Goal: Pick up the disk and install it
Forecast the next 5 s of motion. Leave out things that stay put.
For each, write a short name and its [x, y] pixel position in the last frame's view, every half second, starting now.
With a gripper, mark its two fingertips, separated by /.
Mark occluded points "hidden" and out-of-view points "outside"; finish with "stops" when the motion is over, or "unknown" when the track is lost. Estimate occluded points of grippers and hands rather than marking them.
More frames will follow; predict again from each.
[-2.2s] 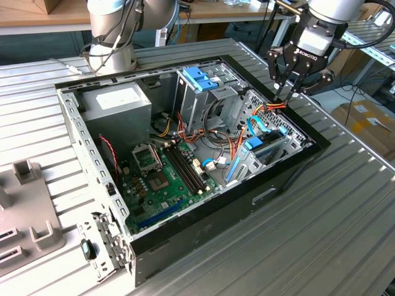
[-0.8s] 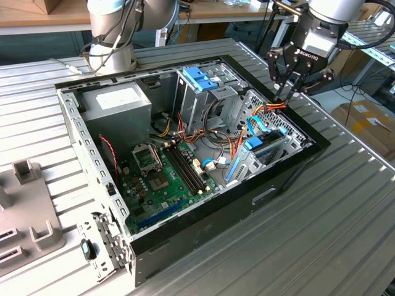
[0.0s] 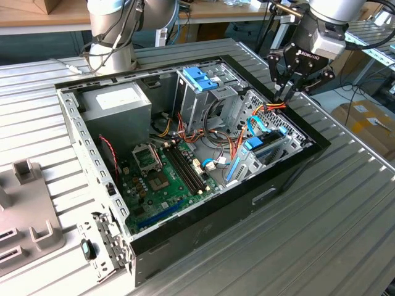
gripper: [278, 97]/[286, 99] [277, 97]/[286, 99] [277, 97]/[285, 99] [277, 98]/[285, 98] [277, 97]/[286, 98] [281, 96]/[289, 97] [283, 97]/[291, 98] [285, 101]/[293, 102] stops

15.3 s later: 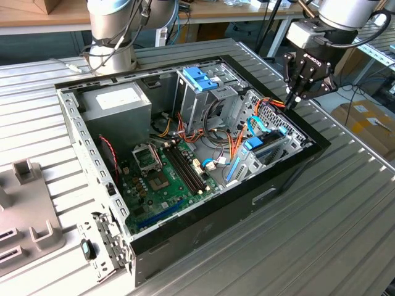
gripper: [290, 103]/[292, 105] [290, 103]/[292, 105] [290, 103]/[292, 105] [290, 104]/[292, 105] [289, 104]/[291, 106] [289, 103]/[291, 105] [289, 103]/[290, 105] [288, 105]/[290, 107] [285, 107]/[287, 109] [280, 109]/[282, 111] [279, 110]/[281, 112]

